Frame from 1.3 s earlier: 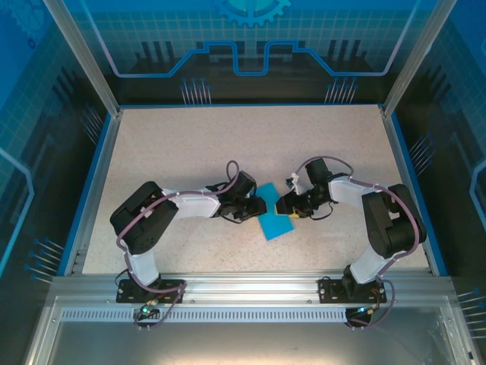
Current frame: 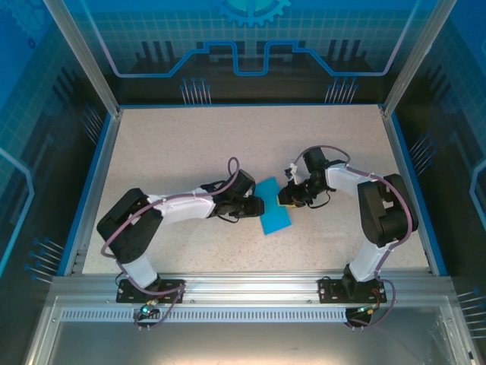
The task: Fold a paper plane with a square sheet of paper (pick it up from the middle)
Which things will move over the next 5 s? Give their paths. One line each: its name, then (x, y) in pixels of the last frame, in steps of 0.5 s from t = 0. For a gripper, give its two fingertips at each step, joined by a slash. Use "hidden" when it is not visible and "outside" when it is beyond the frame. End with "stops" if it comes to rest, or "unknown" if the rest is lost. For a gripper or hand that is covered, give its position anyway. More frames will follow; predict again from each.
robot's left gripper: (250, 212)/(261, 211) (267, 228)/(283, 238) (270, 220)/(287, 233) (267, 221)/(275, 226) (273, 221)/(273, 221) (266, 218)/(266, 219) (263, 216)/(264, 216) (259, 216)/(260, 216) (261, 218)/(274, 226) (259, 220)/(274, 233) (255, 217)/(272, 228)
robot's right gripper: (278, 204)/(281, 205) (278, 204)/(280, 205) (278, 204)/(280, 205) (279, 204)/(281, 204) (279, 203)/(281, 204) (280, 205)/(282, 206) (280, 201)/(286, 202) (270, 193)/(274, 194) (282, 186)/(289, 188) (279, 201)/(289, 204) (277, 204)/(287, 207)

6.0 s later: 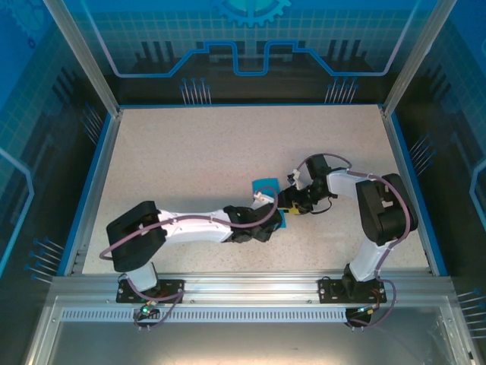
robot's left gripper: (248, 217)/(266, 226) (244, 209)/(262, 210) (251, 207)/(265, 206) (255, 208)/(263, 208) (253, 210)/(261, 210) (257, 216)/(274, 223) (260, 224)/(277, 237) (268, 218)/(278, 227) (270, 221)/(271, 221) (266, 220)/(267, 220) (264, 219)/(264, 220)
robot's right gripper: (275, 207)/(284, 211) (275, 208)/(284, 211) (275, 208)/(283, 212) (275, 206)/(282, 208) (278, 209)/(280, 210) (280, 210)/(280, 210) (279, 207)/(279, 207) (279, 207)/(280, 208) (279, 205)/(280, 206) (278, 206)/(284, 208) (279, 195)/(286, 197)

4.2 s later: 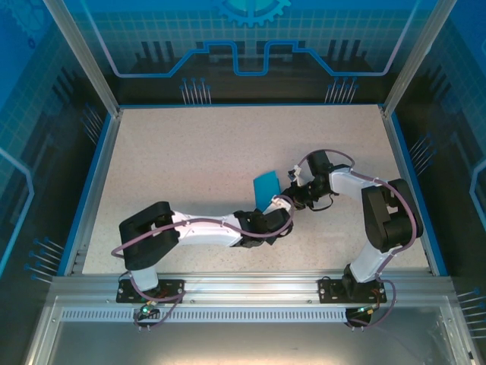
robot's left gripper: (269, 220)/(270, 221) (266, 219)/(266, 220) (263, 219)/(264, 220) (263, 217)/(263, 218) (261, 212)/(261, 213) (259, 214)/(259, 214) stops
robot's right gripper: (278, 205)/(281, 206) (279, 204)/(287, 206) (273, 191)/(277, 192) (270, 198)/(273, 198) (270, 197)/(273, 197) (269, 197)/(273, 197) (269, 193)/(273, 193) (270, 194)/(274, 194) (270, 194)/(274, 194) (269, 194)/(273, 194) (273, 191)/(277, 191)

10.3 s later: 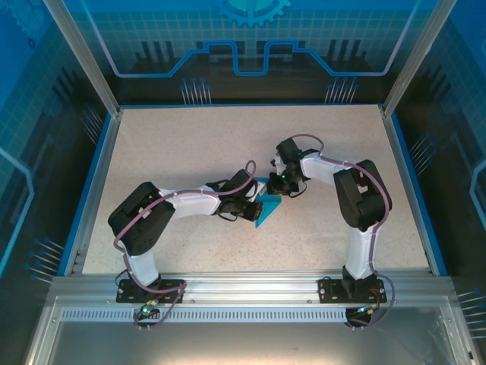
robot's right gripper: (270, 194)/(273, 194) (270, 194)/(273, 194) (270, 194)/(273, 194) (270, 194)/(273, 194) (270, 190)/(274, 190) (266, 200)/(269, 200) (268, 205)/(271, 206) (270, 201)/(274, 202) (273, 205)/(275, 206) stops

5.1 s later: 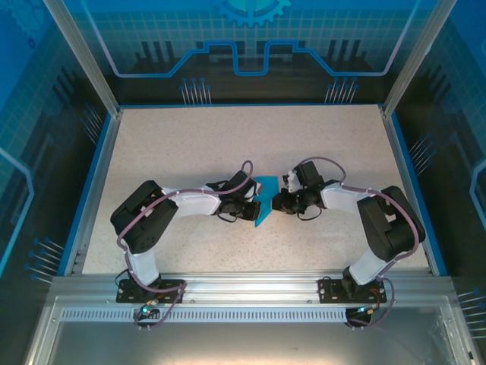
robot's right gripper: (272, 207)/(274, 208) (266, 211)/(269, 212) (262, 211)/(265, 212) (262, 216)/(265, 217) (257, 219)/(260, 220) (258, 220)/(260, 220) (260, 214)/(260, 214) (258, 217)/(259, 218) stops

